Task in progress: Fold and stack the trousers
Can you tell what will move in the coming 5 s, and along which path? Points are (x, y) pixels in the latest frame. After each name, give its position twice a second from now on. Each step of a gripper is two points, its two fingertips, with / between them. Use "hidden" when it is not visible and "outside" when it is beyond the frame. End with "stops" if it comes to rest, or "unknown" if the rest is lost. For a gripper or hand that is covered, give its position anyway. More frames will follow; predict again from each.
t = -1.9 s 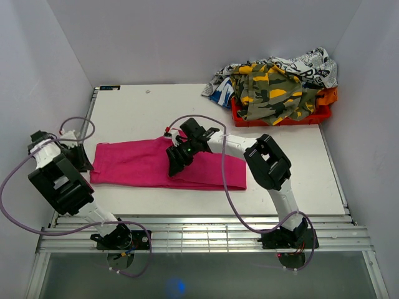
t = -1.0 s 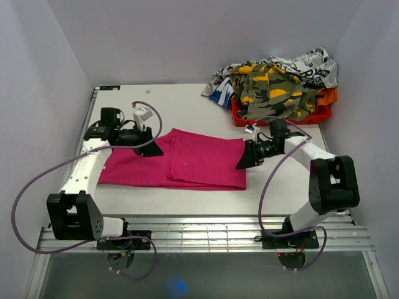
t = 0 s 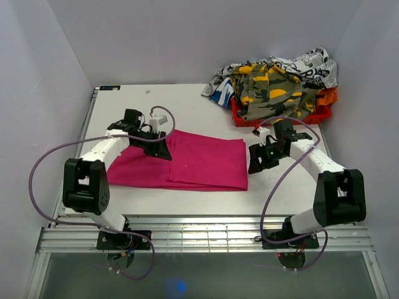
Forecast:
pink trousers: (173, 163) (173, 163) (175, 164) (205, 163) (205, 162) (191, 162) (191, 162) (199, 163) (208, 164) stops
robot's left gripper: (167, 158)/(171, 159) (112, 157)/(118, 155) (98, 164)/(103, 162) (112, 176)/(120, 174) (135, 169)/(140, 168) (135, 168)/(139, 167) (130, 164)/(136, 162) (150, 166)/(152, 166) (141, 161)/(147, 161) (153, 166)/(154, 166) (158, 169)/(158, 169)
robot's right gripper: (249, 172)/(259, 169) (240, 170)/(247, 169) (244, 170)/(245, 170) (277, 159)/(277, 159) (261, 149)/(261, 149) (227, 142)/(227, 142) (211, 144)/(211, 144) (222, 147)/(222, 147) (246, 147)/(246, 147) (246, 147)/(246, 147) (215, 145)/(215, 145)

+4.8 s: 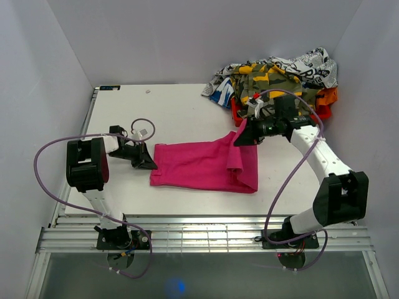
pink trousers: (209, 164) (205, 166) (200, 167) (198, 167) (197, 166) (195, 165) (195, 165) (193, 164) stops
robot's left gripper: (157, 168)/(157, 168) (160, 170)/(160, 170) (161, 170)/(161, 170) (161, 170)/(161, 170) (161, 170)/(161, 170) (158, 171)/(160, 170) (134, 147)/(138, 146) (166, 150)/(169, 149) (149, 138)/(153, 137) (163, 169)/(165, 168) (156, 177)/(157, 175)
robot's right gripper: (233, 143)/(233, 143) (197, 150)/(197, 150) (177, 158)/(177, 158) (166, 163)/(166, 163) (160, 163)/(160, 163) (153, 162)/(158, 163) (183, 141)/(189, 134) (208, 156)/(215, 153) (209, 159)/(216, 156) (213, 175)/(218, 172) (210, 179)/(215, 182)

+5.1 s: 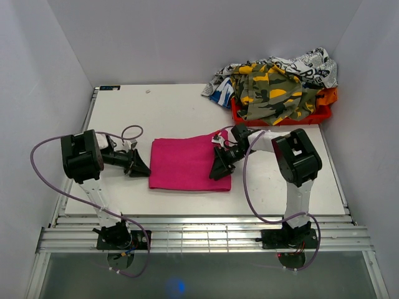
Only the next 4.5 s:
pink trousers: (191, 163) (191, 163) (191, 163) (167, 139) (144, 123) (134, 111) (130, 106) stops
robot's left gripper: (149, 174)/(151, 172) (161, 130)/(178, 134) (180, 169)/(199, 169) (155, 148)/(172, 144) (131, 128)/(146, 128) (120, 114)/(134, 114) (121, 112)/(136, 110) (117, 93)/(134, 92) (107, 77)/(127, 80) (121, 146)/(139, 151)
robot's right gripper: (209, 177)/(214, 178) (240, 135)/(251, 132) (254, 141)/(266, 141) (254, 142)/(266, 142) (254, 144)/(266, 144) (253, 145)/(265, 145) (253, 145)/(265, 145) (260, 134)/(274, 131) (278, 132)/(298, 124) (273, 168)/(290, 158)

